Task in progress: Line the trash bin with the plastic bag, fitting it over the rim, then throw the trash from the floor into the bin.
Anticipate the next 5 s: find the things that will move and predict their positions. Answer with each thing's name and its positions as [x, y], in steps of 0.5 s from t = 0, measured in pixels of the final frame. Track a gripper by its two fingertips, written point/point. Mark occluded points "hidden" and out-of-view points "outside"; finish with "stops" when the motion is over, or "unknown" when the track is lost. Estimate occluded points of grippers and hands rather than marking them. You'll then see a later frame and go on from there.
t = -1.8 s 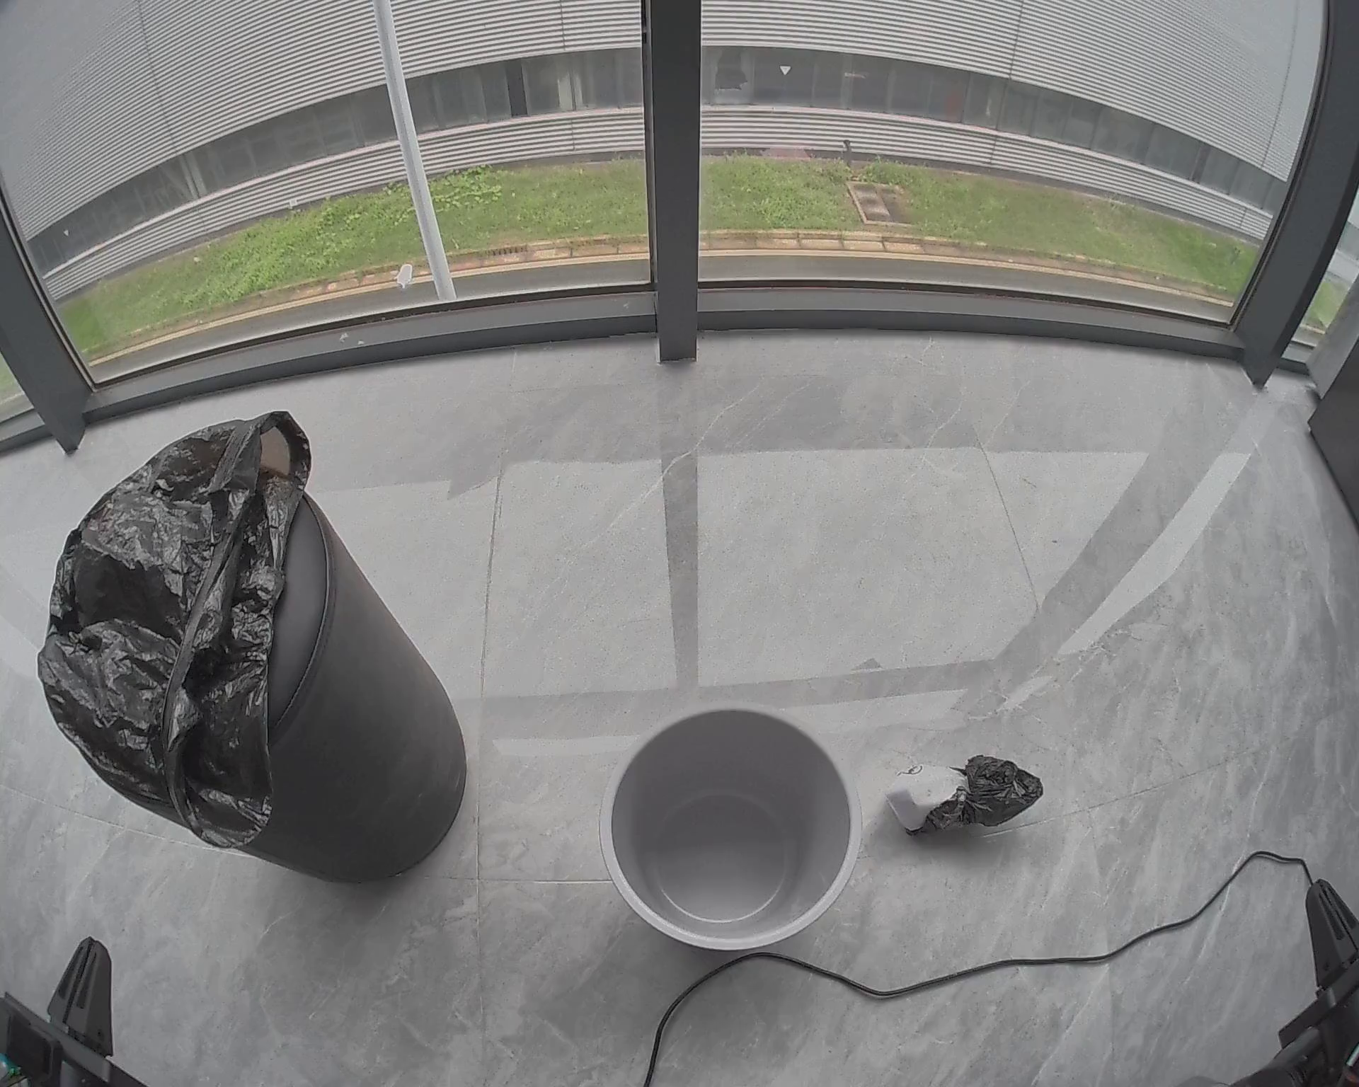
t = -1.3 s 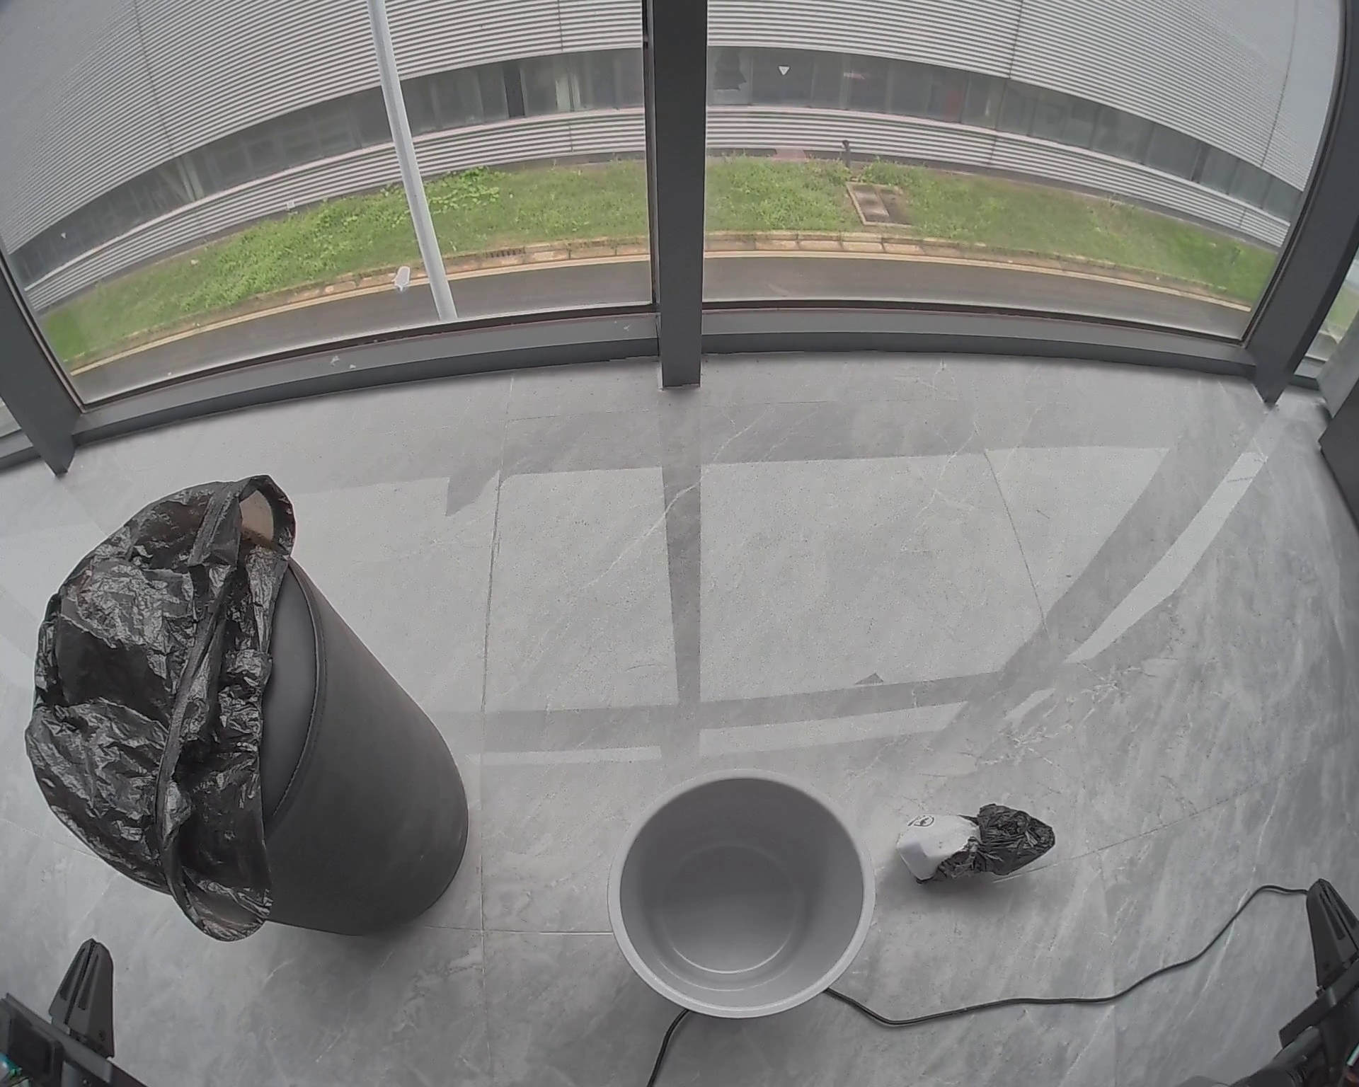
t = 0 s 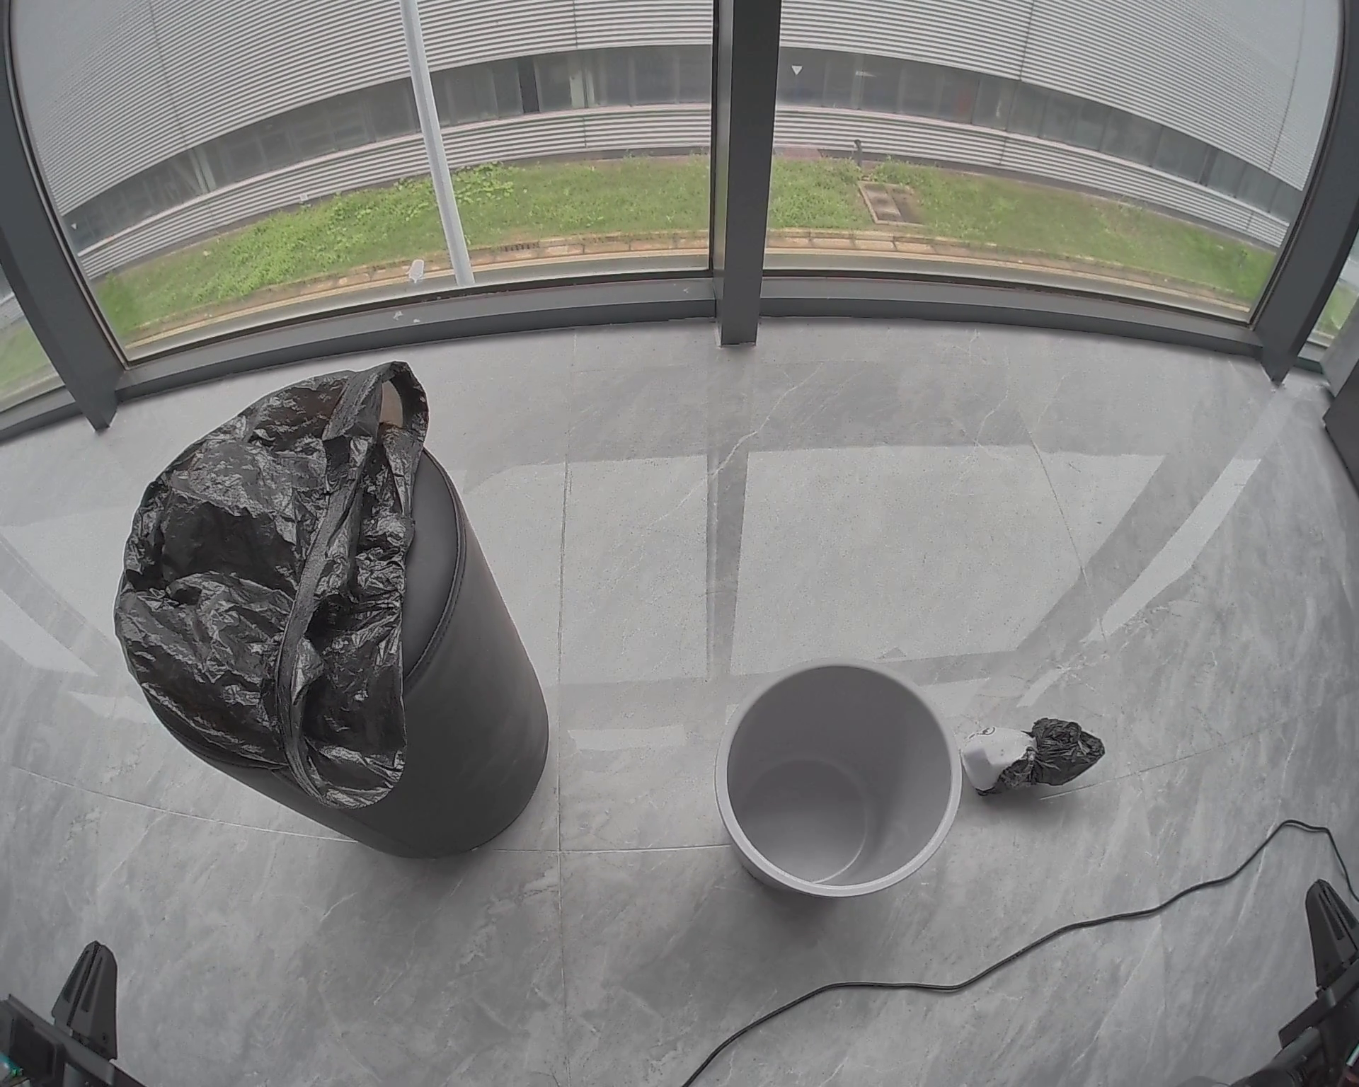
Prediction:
black plastic bag: [276, 580] [323, 586] [332, 617] [340, 641] [340, 641] [340, 641] [340, 641] [341, 641] [345, 632] [342, 605] [334, 582]
crumpled black and white trash: [1034, 756] [1066, 758] [1079, 777] [1089, 792] stops
robot's left gripper: [102, 948]/[107, 950] [102, 948]/[107, 950] [100, 947]/[110, 952] [16, 880]/[104, 927] [155, 858]/[222, 893] [340, 869]/[446, 831] [377, 842]/[486, 800] [424, 812]/[455, 801] [427, 835]/[432, 834] [314, 737]/[320, 741] [209, 683]/[215, 687]
robot's right gripper: [1322, 884]/[1326, 882] [1323, 884]/[1326, 882] [1323, 883]/[1326, 881] [1323, 884]/[1326, 882] [1323, 883]/[1326, 881] [1323, 883]/[1326, 881] [1323, 883]/[1326, 881] [1323, 883]/[1327, 881] [1324, 883]/[1327, 881] [1306, 894]/[1331, 877] [1321, 805]/outside

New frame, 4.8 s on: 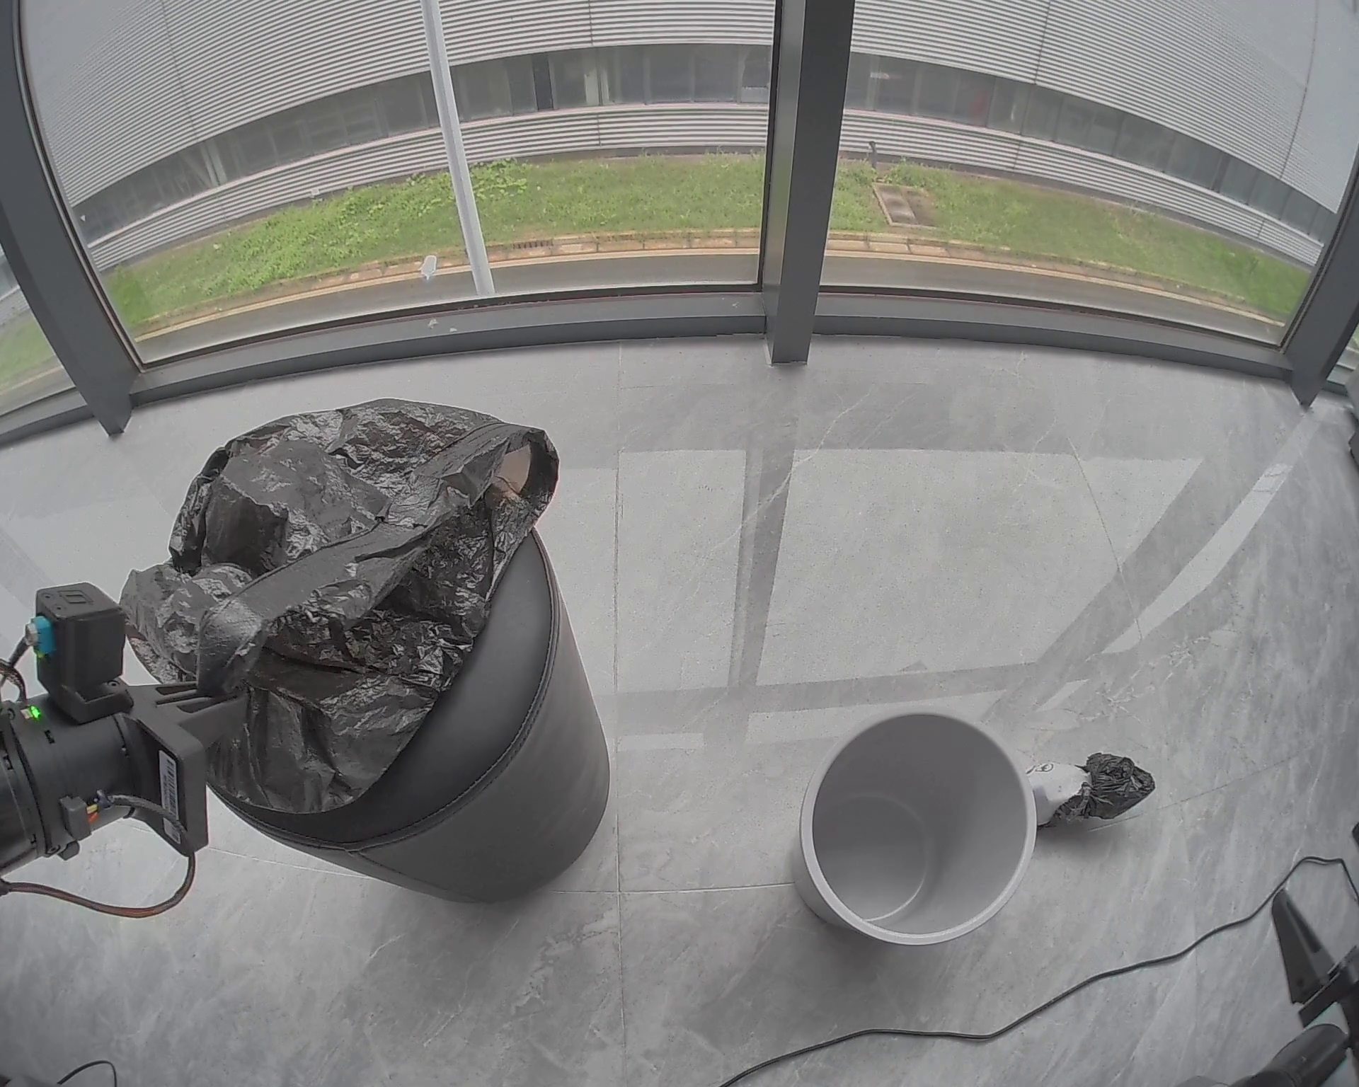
black plastic bag: [340, 588] [326, 573] [313, 556] [307, 531] [306, 529] [306, 518] [338, 541] [552, 516] [794, 620] [803, 730] [811, 773]
robot's left gripper: [236, 694]/[242, 698] [179, 654]/[185, 659] [142, 580]/[148, 585] [134, 517]/[140, 522] [146, 520]/[152, 525] [147, 492]/[152, 497] [176, 504]/[181, 510] [453, 352]/[459, 353] [568, 506]/[573, 508] [587, 633]/[591, 635] [586, 705]/[590, 707]
robot's right gripper: [1293, 886]/outside [1278, 637]/[1338, 565] [896, 421]/[994, 359] [536, 538]/[645, 449] [509, 510]/[615, 431] [511, 492]/[579, 440] [560, 533]/[564, 530] [705, 507]/[709, 504] [971, 636]/[974, 632] [1008, 712]/[1011, 708] [1020, 772]/[1023, 767]

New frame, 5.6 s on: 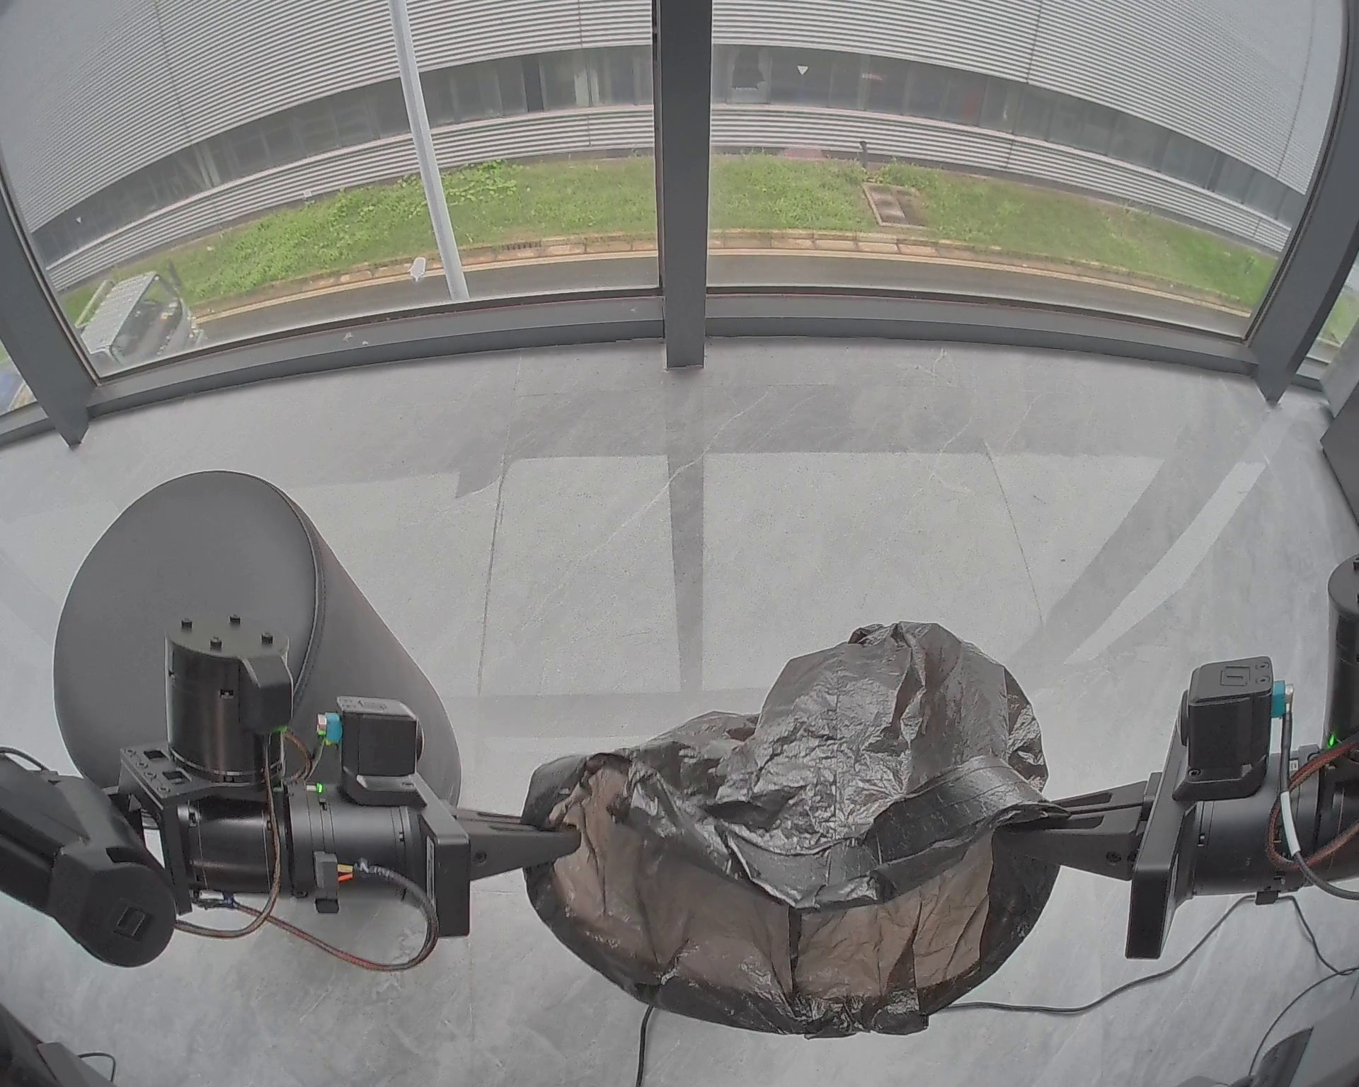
black plastic bag: [803, 845] [781, 909] [760, 953] [722, 895] [709, 904] [718, 892] [727, 880] [716, 879] [692, 887] [707, 879] [722, 871]
robot's left gripper: [574, 835]/[578, 839] [553, 949]/[556, 952] [574, 958]/[577, 961] [554, 902]/[557, 904] [544, 916]/[546, 917] [542, 914]/[544, 915] [594, 843]/[596, 843] [571, 853]/[573, 854] [556, 855]/[559, 855] [586, 851]/[588, 852] [598, 819]/[600, 819]
robot's right gripper: [1011, 820]/[1014, 815] [980, 942]/[983, 936] [935, 956]/[938, 952] [826, 860]/[829, 857] [825, 940]/[827, 938] [794, 886]/[796, 884] [837, 792]/[840, 791] [821, 803]/[824, 801] [813, 834]/[816, 831] [912, 796]/[915, 793] [873, 809]/[931, 752]

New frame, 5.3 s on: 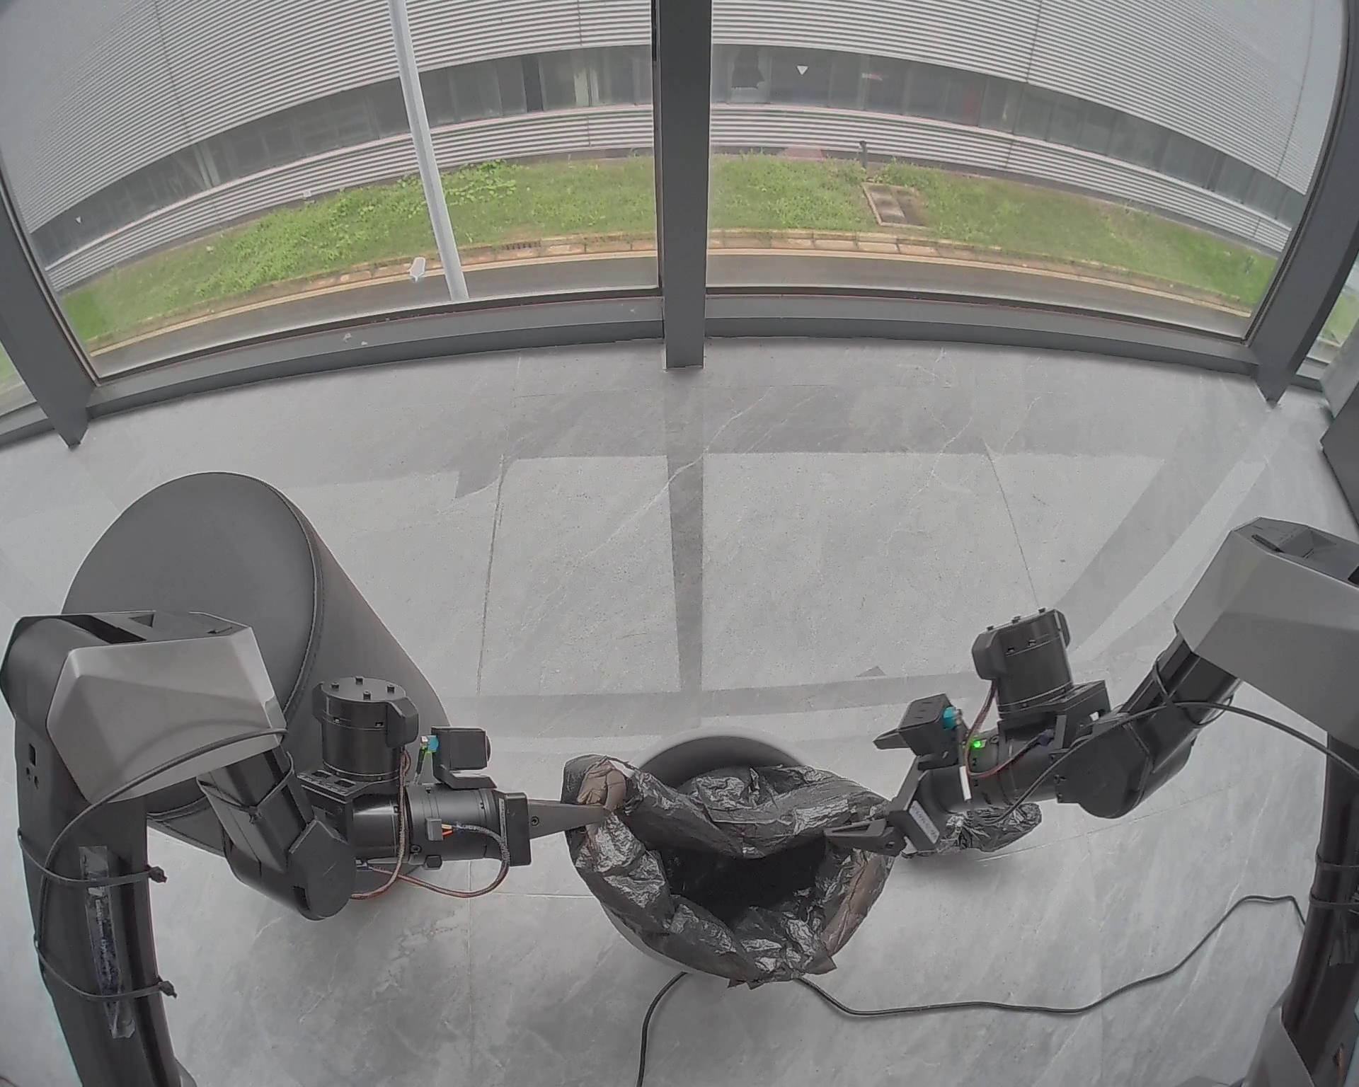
black plastic bag: [730, 866] [733, 869] [728, 867] [716, 859] [711, 850] [705, 847] [716, 843] stops
robot's left gripper: [599, 808]/[601, 808] [606, 810]/[609, 810] [602, 823]/[605, 824] [581, 817]/[583, 818] [579, 824]/[582, 825] [561, 828]/[567, 828] [540, 796]/[601, 801] [544, 786]/[604, 793] [563, 787]/[625, 800] [578, 768]/[643, 782] [546, 739]/[609, 751]
robot's right gripper: [833, 822]/[879, 738] [775, 843]/[811, 750] [771, 807]/[796, 745] [801, 726]/[803, 722] [785, 701]/[787, 698] [772, 705]/[774, 701] [772, 690]/[774, 687] [746, 711]/[793, 664] [749, 723]/[815, 654] [785, 758]/[851, 688] [792, 766]/[857, 698]

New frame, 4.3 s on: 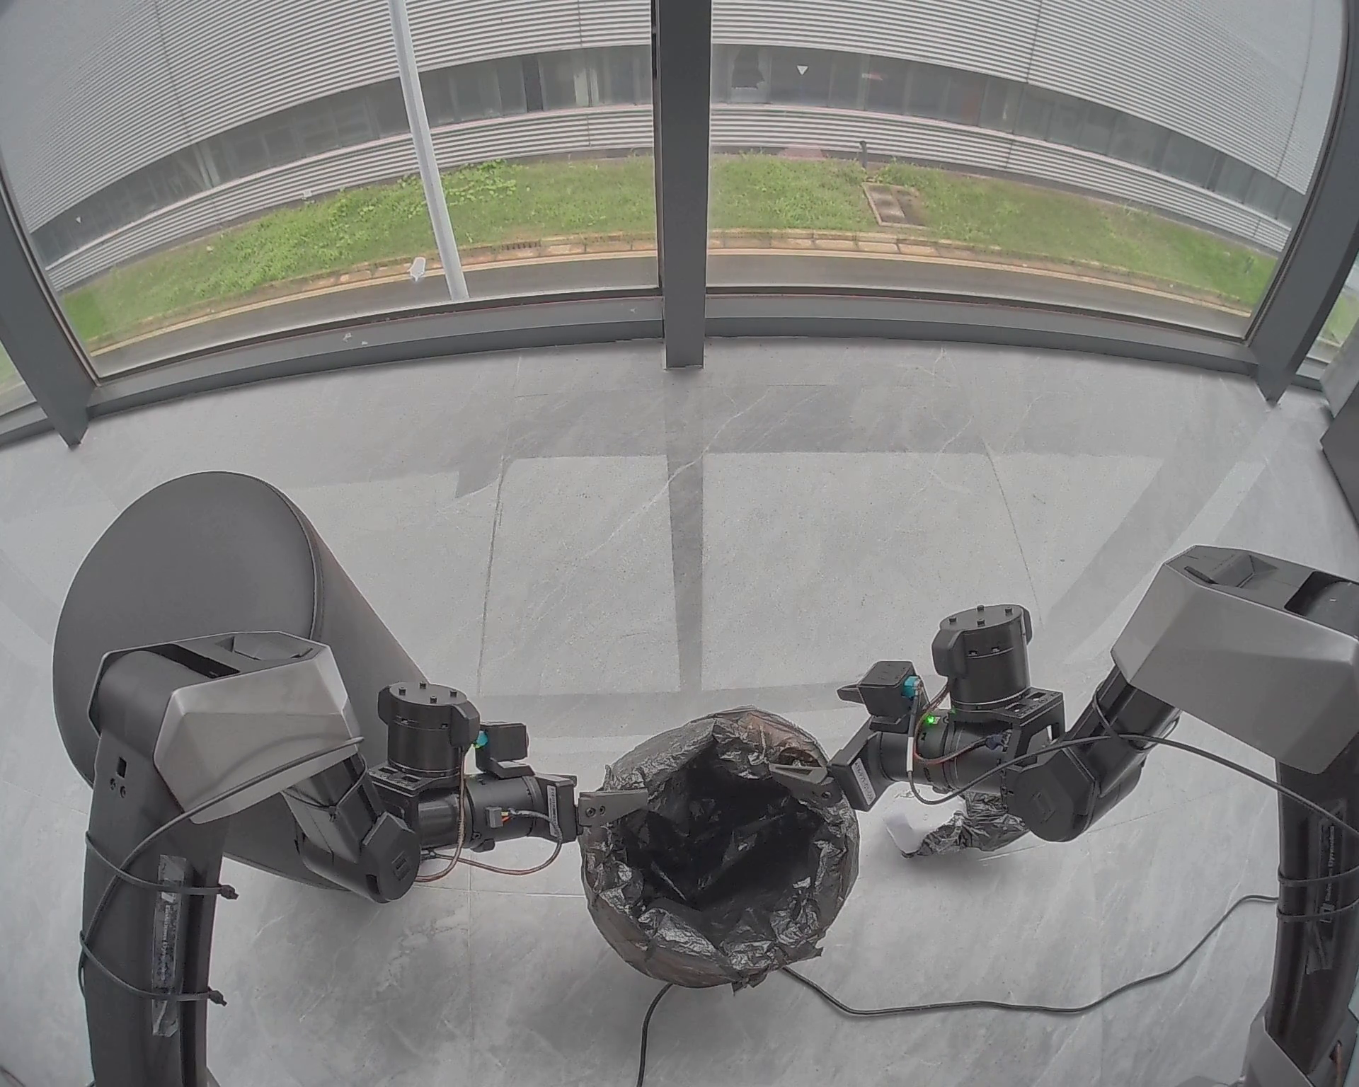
black plastic bag: [720, 847] [720, 847] [720, 847] [719, 848] [718, 849] [718, 832] [716, 763] [716, 743] stops
crumpled black and white trash: [966, 819] [966, 819] [966, 819] [966, 819] [966, 819] [963, 806] [952, 753] [948, 738] [947, 734] [952, 725] [959, 712]
robot's left gripper: [579, 776]/[645, 790] [552, 753]/[616, 764] [543, 748]/[607, 761] [519, 750]/[583, 765] [502, 732]/[567, 748] [500, 760]/[566, 769] [514, 754]/[582, 767] [518, 755]/[587, 768] [505, 752]/[578, 762] [481, 754]/[556, 761] [469, 743]/[547, 750]
robot's right gripper: [776, 759]/[841, 688] [792, 758]/[857, 690] [787, 743]/[856, 682] [797, 721]/[867, 668] [814, 718]/[885, 668] [946, 707]/[1012, 663] [956, 718]/[1021, 675] [977, 660]/[1025, 600] [931, 698]/[966, 633] [917, 790]/[949, 727] [950, 764]/[980, 719]

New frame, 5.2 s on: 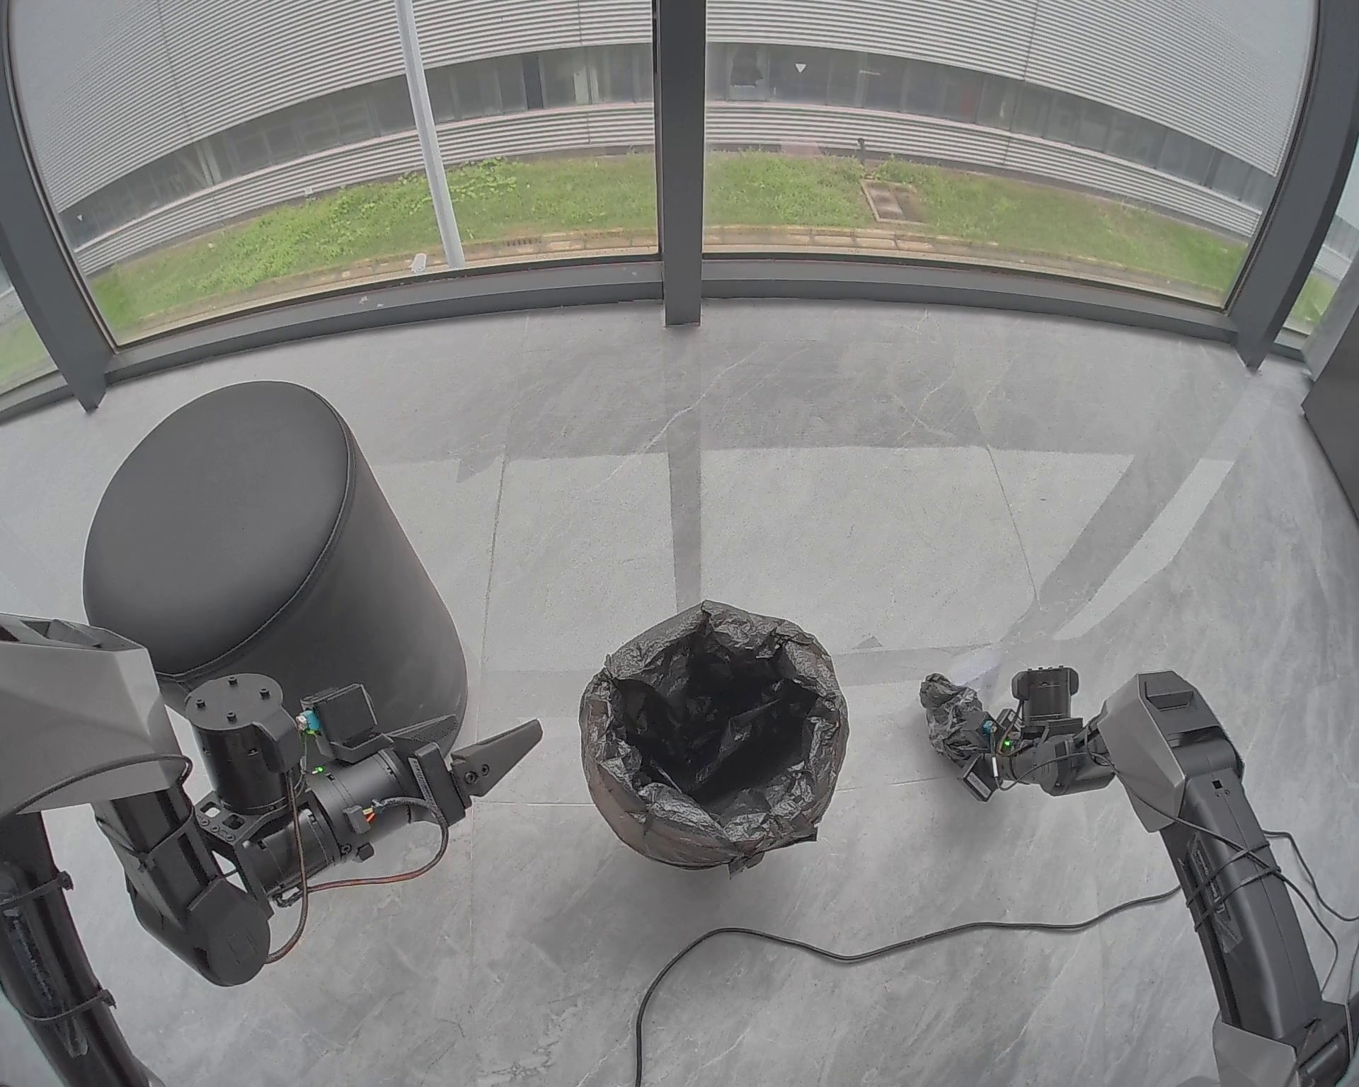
crumpled black and white trash: [962, 707] [958, 703] [937, 552] [808, 551] [701, 654] [687, 723] [702, 740] stops
robot's left gripper: [458, 720]/[536, 726] [432, 702]/[510, 709] [426, 686]/[503, 695] [434, 689]/[513, 700] [431, 692]/[510, 702] [434, 693]/[512, 703] [431, 688]/[508, 698] [372, 677]/[450, 700] [260, 759]/[328, 816] [154, 839]/[220, 921] [78, 901]/[146, 914]
robot's right gripper: [963, 748]/[968, 741] [948, 772]/[952, 769] [931, 594]/[935, 591] [798, 609]/[802, 605] [701, 743]/[704, 738] [703, 790]/[745, 714] [697, 755]/[743, 675] [904, 738]/[956, 658] [1238, 584]/[1276, 488] outside [1309, 844]/outside

